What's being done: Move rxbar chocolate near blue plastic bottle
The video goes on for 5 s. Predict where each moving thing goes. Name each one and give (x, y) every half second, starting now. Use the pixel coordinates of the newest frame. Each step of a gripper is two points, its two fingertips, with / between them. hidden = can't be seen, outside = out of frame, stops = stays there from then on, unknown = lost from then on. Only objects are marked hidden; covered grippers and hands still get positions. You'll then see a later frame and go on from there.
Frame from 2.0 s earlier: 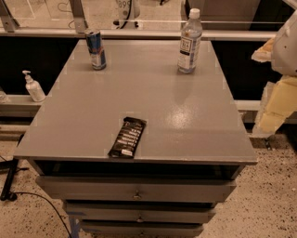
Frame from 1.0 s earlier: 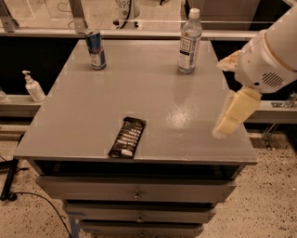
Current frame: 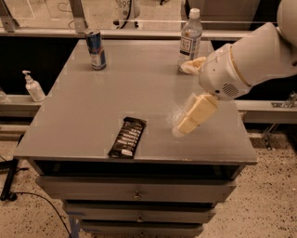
black rxbar chocolate bar: (128, 138) (128, 138) (128, 138) (128, 138) (128, 138) (127, 139) (125, 143) (126, 147) (131, 143) (145, 130) (157, 121)
robot gripper: (176, 133)/(183, 67) (157, 145)/(168, 79) (139, 156)/(153, 91) (124, 167)/(140, 102) (116, 174)/(134, 112) (112, 174)/(128, 122) (114, 162)/(124, 131) (114, 162)/(120, 137) (121, 158)/(127, 133) (136, 143)/(141, 120) (148, 134)/(153, 112)

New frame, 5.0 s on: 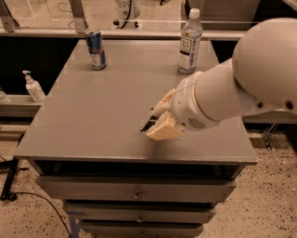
black rxbar chocolate bar: (157, 121) (164, 108) (171, 96) (176, 86) (179, 82) (181, 77) (186, 71) (193, 69) (199, 70) (197, 72) (195, 74)
robot gripper: (148, 134)/(153, 112) (155, 121)/(160, 101) (163, 108)/(167, 89) (169, 99)/(173, 80) (172, 94)/(175, 76) (174, 90)/(177, 72) (179, 83)/(182, 66) (186, 80)/(190, 64) (191, 81)/(196, 65) (189, 81)/(195, 64) (187, 82)/(193, 63)

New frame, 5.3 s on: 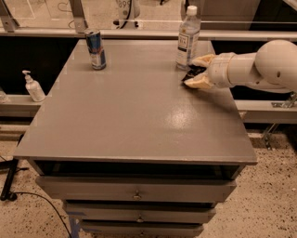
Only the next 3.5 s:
robot gripper: (185, 82)/(192, 62) (182, 88)/(202, 47) (181, 91)/(204, 43) (181, 91)/(202, 45) (181, 91)/(200, 47) (184, 92)/(204, 45) (201, 83)/(227, 36) (214, 73)/(244, 29)

